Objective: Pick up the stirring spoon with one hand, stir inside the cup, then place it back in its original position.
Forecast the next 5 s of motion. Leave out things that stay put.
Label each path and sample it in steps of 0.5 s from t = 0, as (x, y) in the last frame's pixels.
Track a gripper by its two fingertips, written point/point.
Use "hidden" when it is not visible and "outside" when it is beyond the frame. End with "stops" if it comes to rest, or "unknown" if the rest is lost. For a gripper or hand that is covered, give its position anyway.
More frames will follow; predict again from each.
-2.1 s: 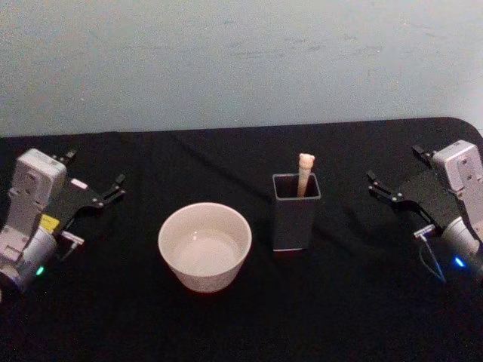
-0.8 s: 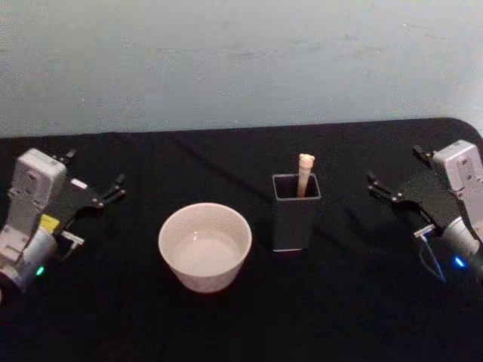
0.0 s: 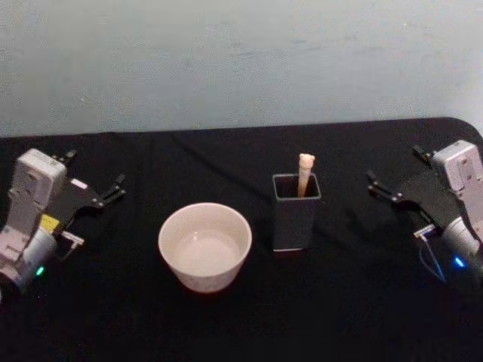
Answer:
metal spoon with beige handle: (300, 198) (300, 198) (300, 198) (300, 198) (300, 198) (300, 198) (300, 198) (300, 199) (299, 195) (297, 171) (296, 146)
robot's right gripper: (373, 175)/(416, 151) (371, 173)/(414, 148) (343, 171)/(379, 143) (307, 181)/(335, 149) (287, 184)/(312, 151) (283, 183)/(308, 151) (285, 179)/(305, 153) (292, 171)/(300, 161) (294, 170)/(300, 163) (299, 151)/(305, 143) (313, 106)/(320, 98)

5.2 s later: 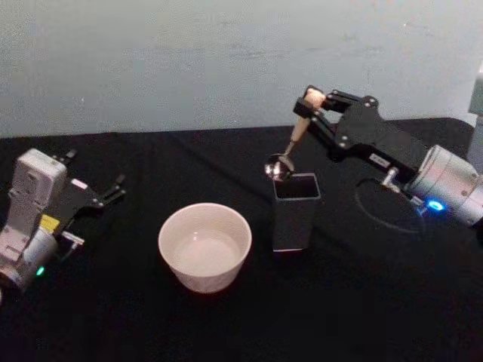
metal spoon with beige handle: (295, 137) (249, 173) (218, 209) (212, 218) (211, 216) (208, 218) (206, 219) (213, 218) (227, 215) (215, 222) (201, 224)
robot's right gripper: (304, 102)/(311, 94) (247, 135)/(253, 125) (212, 186)/(217, 176) (202, 193)/(208, 184) (215, 188)/(221, 179) (221, 206)/(226, 196) (198, 203)/(203, 193) (207, 184)/(214, 175) (220, 184)/(226, 175) (213, 207)/(219, 197) (194, 195)/(200, 186)

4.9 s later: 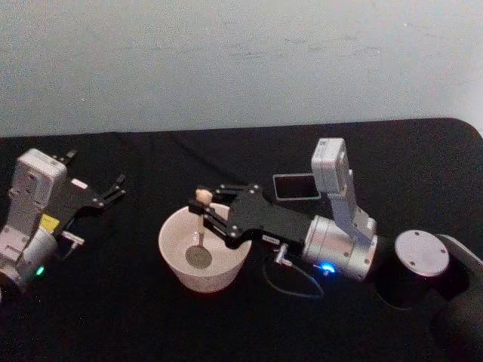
metal spoon with beige handle: (201, 229) (213, 213) (227, 214) (216, 231) (210, 229) (213, 213) (220, 212) (227, 216) (217, 234) (199, 226) (204, 217)
robot's right gripper: (194, 202)/(199, 193) (207, 180)/(214, 172) (221, 183)/(228, 175) (216, 211)/(221, 201) (193, 200)/(199, 191) (206, 183)/(212, 175) (214, 182)/(220, 174) (222, 185)/(228, 177) (215, 208)/(221, 198) (188, 200)/(194, 191) (203, 182)/(210, 173)

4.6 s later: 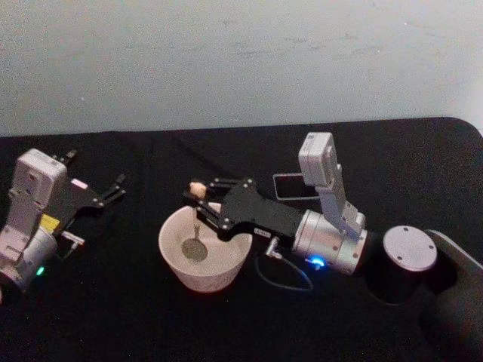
metal spoon with beige handle: (195, 223) (206, 215) (216, 205) (235, 163) (280, 131) (303, 142) (301, 159) (298, 179) (296, 186) (296, 189) (298, 193)
robot's right gripper: (188, 195)/(194, 186) (207, 182)/(213, 173) (209, 178)/(216, 169) (229, 139)/(235, 128) (285, 96)/(292, 85) (305, 114)/(313, 104) (301, 130)/(308, 122) (296, 149)/(303, 142) (293, 157)/(300, 150) stops

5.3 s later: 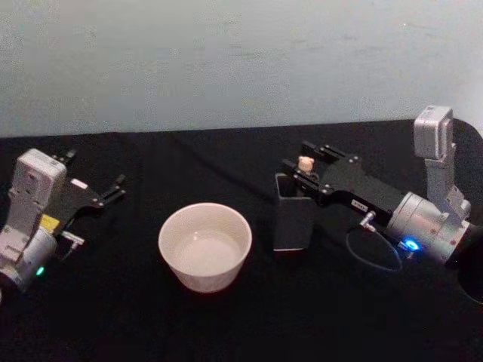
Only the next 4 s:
robot's right gripper: (288, 164)/(305, 148) (282, 171)/(313, 142) (300, 129)/(337, 103) (345, 149)/(389, 133) (339, 169)/(381, 153) stops

